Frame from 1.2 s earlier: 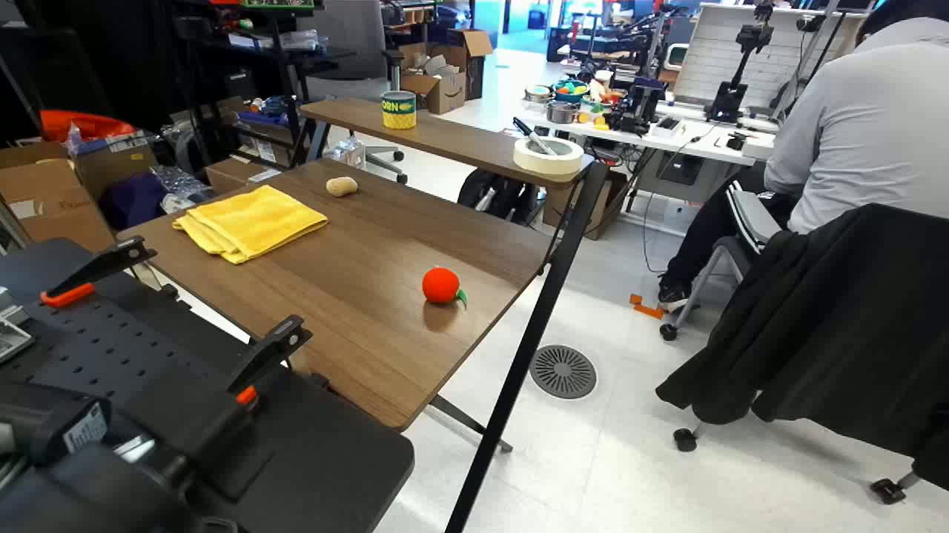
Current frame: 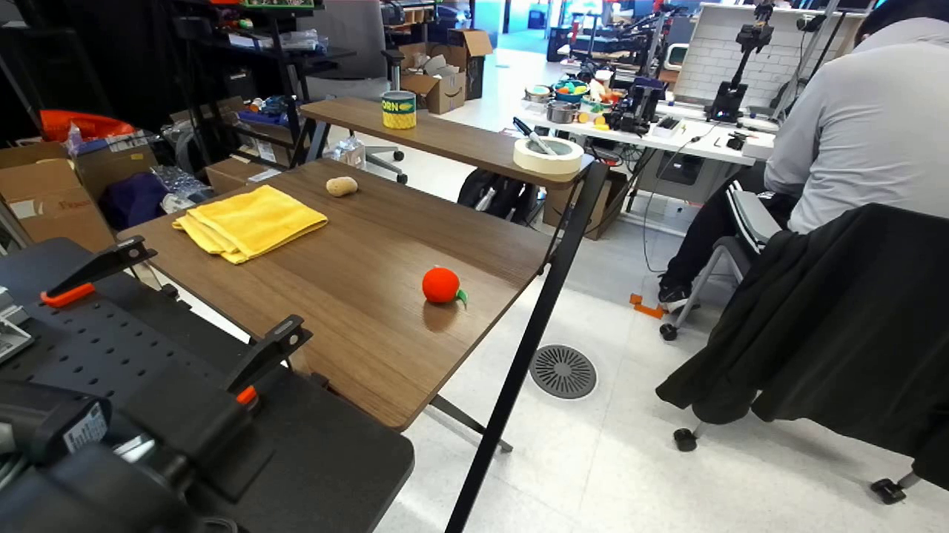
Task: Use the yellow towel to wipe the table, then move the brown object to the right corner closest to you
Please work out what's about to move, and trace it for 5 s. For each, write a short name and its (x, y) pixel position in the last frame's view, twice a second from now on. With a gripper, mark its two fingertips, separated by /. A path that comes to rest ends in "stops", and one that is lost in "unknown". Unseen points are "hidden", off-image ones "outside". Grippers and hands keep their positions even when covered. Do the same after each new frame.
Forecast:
yellow towel: (251, 222) (251, 222) (251, 222) (251, 222) (251, 222) (251, 222) (251, 222) (250, 222) (250, 221) (251, 221) (280, 225)
gripper: outside outside outside outside outside (220, 67)/(183, 53) (265, 153)/(235, 138) (267, 173)/(239, 158) (266, 241)/(242, 221) (268, 239)/(243, 220) (293, 249)/(278, 229)

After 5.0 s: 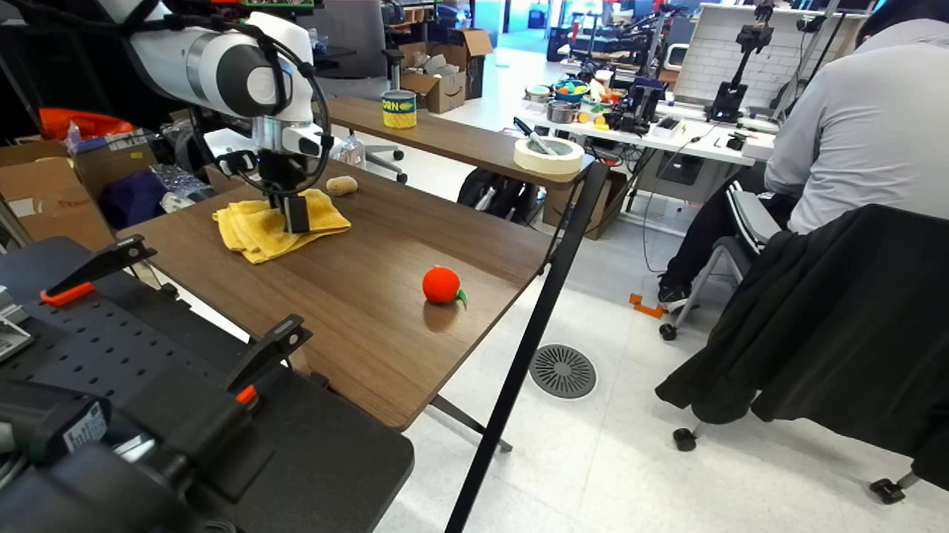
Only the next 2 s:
yellow towel: (280, 225) (329, 232) (354, 230) (388, 233) (413, 236)
gripper: (293, 249)/(278, 229) (334, 260)/(330, 231) (357, 257)/(358, 229) (432, 270)/(444, 243) (423, 269)/(438, 242)

